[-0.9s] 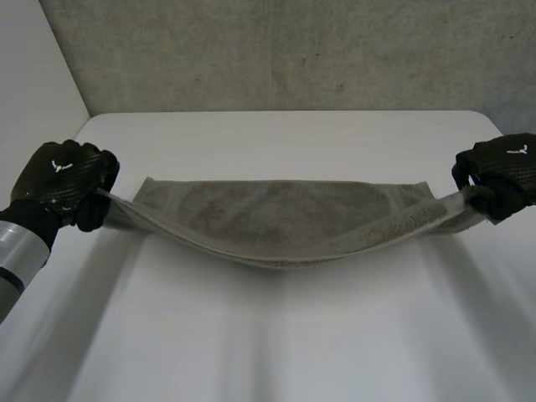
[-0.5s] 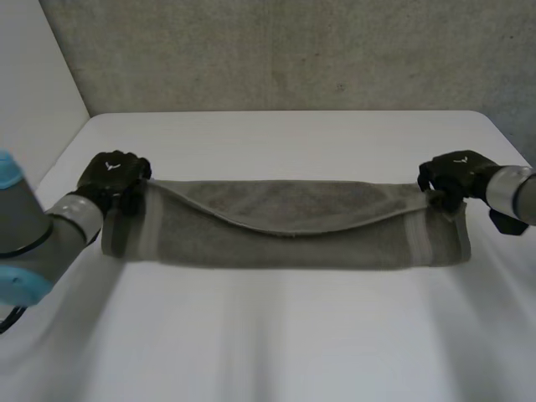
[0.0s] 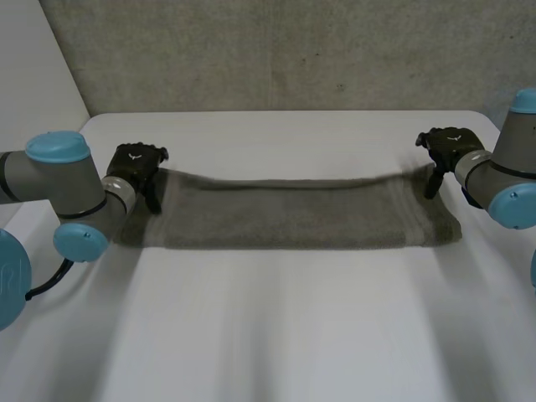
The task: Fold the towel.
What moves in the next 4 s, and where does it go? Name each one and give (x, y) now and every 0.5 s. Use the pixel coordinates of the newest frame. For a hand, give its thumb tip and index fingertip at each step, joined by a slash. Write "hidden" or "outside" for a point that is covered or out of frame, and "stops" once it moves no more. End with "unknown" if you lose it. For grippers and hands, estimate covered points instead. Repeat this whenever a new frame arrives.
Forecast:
grey towel: (289, 212) (310, 215) (331, 218) (319, 222) (283, 225) (274, 226) (253, 227) stops
left robot hand: (157, 211)/(166, 157) (154, 216)/(163, 151) (152, 220)/(159, 146) (151, 224)/(157, 145) (154, 227)/(161, 149) (161, 222)/(168, 142) (162, 187)/(165, 100) (226, 250)/(240, 174) (201, 149)/(205, 41)
right robot hand: (429, 196)/(418, 143) (463, 184)/(452, 146) (496, 173)/(486, 149) (411, 197)/(387, 170) (301, 250)/(267, 213) (323, 243)/(303, 214) (234, 253)/(192, 214) (286, 248)/(265, 183) (359, 136)/(350, 44)

